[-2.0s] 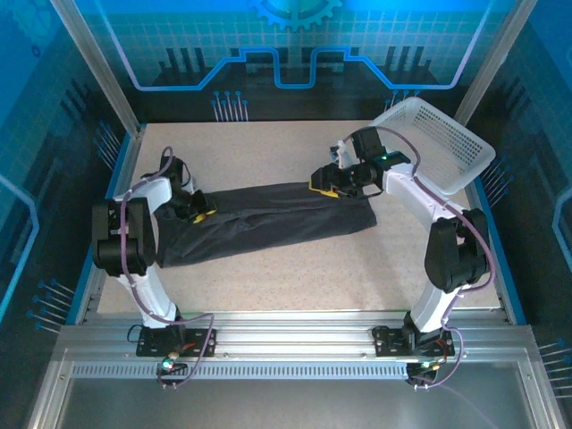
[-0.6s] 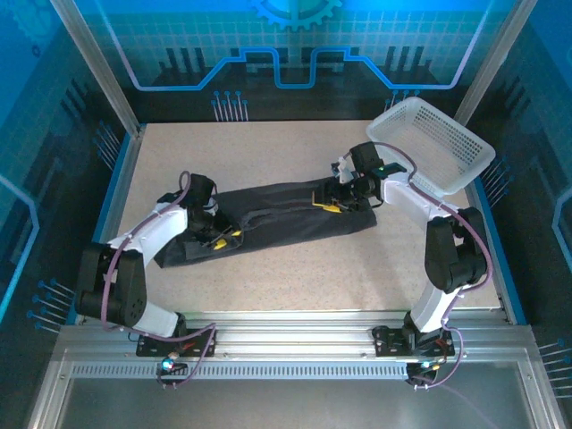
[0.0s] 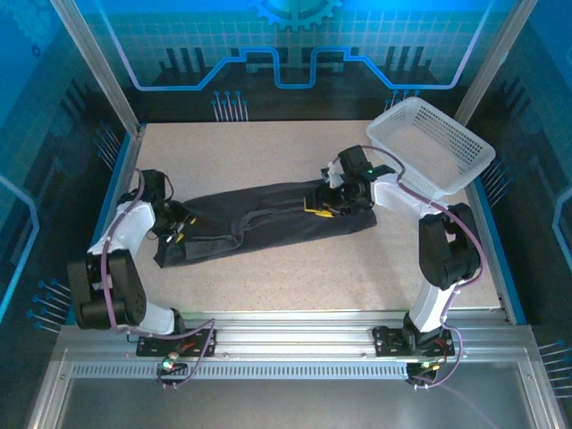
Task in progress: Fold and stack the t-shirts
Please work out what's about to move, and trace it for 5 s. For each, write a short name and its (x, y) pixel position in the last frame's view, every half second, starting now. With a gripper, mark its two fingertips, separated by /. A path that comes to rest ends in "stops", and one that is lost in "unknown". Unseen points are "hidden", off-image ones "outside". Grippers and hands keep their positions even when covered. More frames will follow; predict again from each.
robot's left gripper: (182, 234)/(191, 223) (199, 255)/(206, 249) (196, 262)/(202, 256) (185, 272)/(194, 254) (195, 266)/(195, 266) (192, 267)/(192, 267) (195, 280)/(196, 273) (165, 237)/(170, 217) (155, 210)/(159, 194) (166, 206)/(166, 205) (158, 208)/(161, 200)
robot's right gripper: (305, 209)/(316, 212) (300, 206)/(311, 210) (296, 209)/(306, 213) (278, 223)/(288, 226) (280, 223)/(290, 225) (282, 224)/(292, 227) (285, 226)/(295, 228) (332, 195)/(343, 200) (340, 190)/(351, 195) (345, 195)/(355, 199) (350, 197)/(355, 199)

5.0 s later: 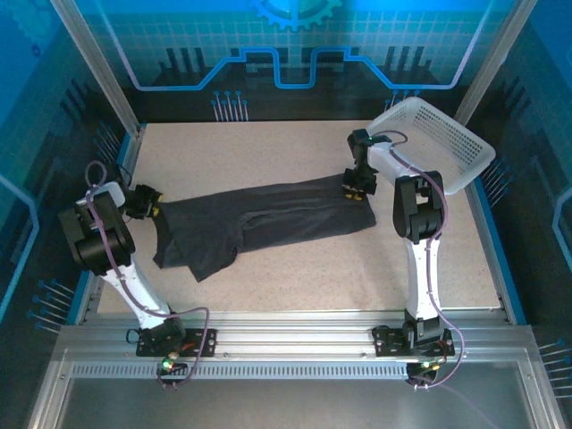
robot's left gripper: (158, 208)/(160, 200) (142, 210)/(145, 203) (177, 244)/(182, 236) (173, 247)/(179, 238) (182, 242)/(185, 238) (185, 248)/(185, 248) (180, 244)/(181, 244) (174, 223)/(174, 223) (170, 208)/(170, 208) (169, 218)/(170, 217) (185, 219)/(190, 212)
robot's right gripper: (350, 197)/(355, 199) (348, 191)/(357, 193) (329, 180)/(339, 183) (323, 185)/(333, 188) (321, 185)/(332, 188) (321, 185)/(331, 188) (321, 185)/(331, 188) (321, 185)/(331, 189) (327, 193)/(337, 196) (332, 195)/(342, 199) (335, 187)/(344, 189)

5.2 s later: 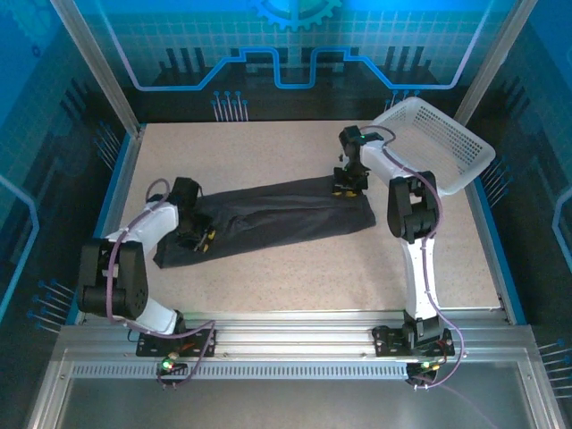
dark gray t-shirt: (263, 220) (266, 214) (307, 203) (302, 206) (302, 206) (302, 206) (300, 207) (296, 210) (291, 214) (290, 194) (290, 189)
robot's left gripper: (205, 246)/(210, 238) (205, 235)/(209, 229) (251, 163)/(254, 157) (254, 163)/(261, 153) (274, 245)/(284, 237) (286, 288)/(298, 281) (291, 294)/(302, 288) (286, 291)/(286, 291) (261, 299)/(261, 299) (261, 232)/(261, 232) (262, 189)/(265, 185)
robot's right gripper: (337, 194)/(347, 195) (348, 210)/(358, 210) (344, 254)/(355, 256) (333, 242)/(346, 247) (348, 253)/(361, 254) (353, 264)/(367, 262) (352, 269)/(358, 269) (345, 278)/(345, 278) (331, 292)/(331, 292) (324, 231)/(324, 231) (311, 187)/(318, 191)

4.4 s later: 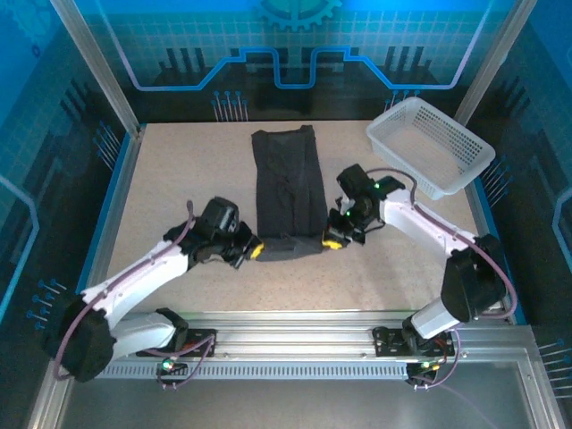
dark gray t-shirt: (290, 195) (290, 190) (290, 185) (290, 185) (289, 176) (288, 180) (288, 218) (287, 207) (286, 200) (286, 197) (286, 195)
robot's left gripper: (261, 247)/(261, 247) (263, 189)/(263, 189) (250, 205)/(258, 194) (257, 246)/(263, 233) (268, 226)/(268, 226) (260, 180)/(260, 180) (253, 280)/(254, 280) (252, 241)/(253, 241) (251, 173)/(255, 165) (257, 195)/(266, 180) (298, 229)/(305, 208)
robot's right gripper: (326, 244)/(327, 245) (314, 191)/(315, 192) (323, 181)/(337, 187) (321, 228)/(335, 236) (321, 226)/(321, 226) (320, 181)/(320, 182) (324, 276)/(325, 276) (322, 237)/(323, 237) (309, 169)/(315, 175) (317, 156)/(334, 171) (335, 185)/(348, 198)

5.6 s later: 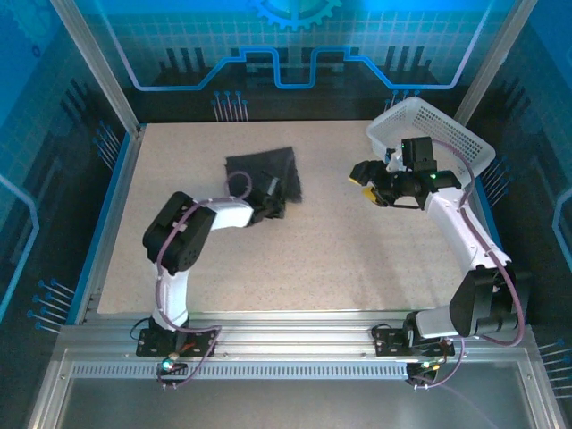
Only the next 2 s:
dark gray t-shirt: (263, 177) (189, 147) (184, 151) stops
robot's left gripper: (283, 199)/(283, 197) (206, 162)/(206, 160) (194, 176)/(199, 160) (205, 181)/(226, 158) (163, 232)/(196, 225)
robot's right gripper: (350, 177)/(362, 191) (344, 175)/(356, 188) (339, 159)/(353, 174) (373, 169)/(398, 186) (378, 217)/(410, 218)

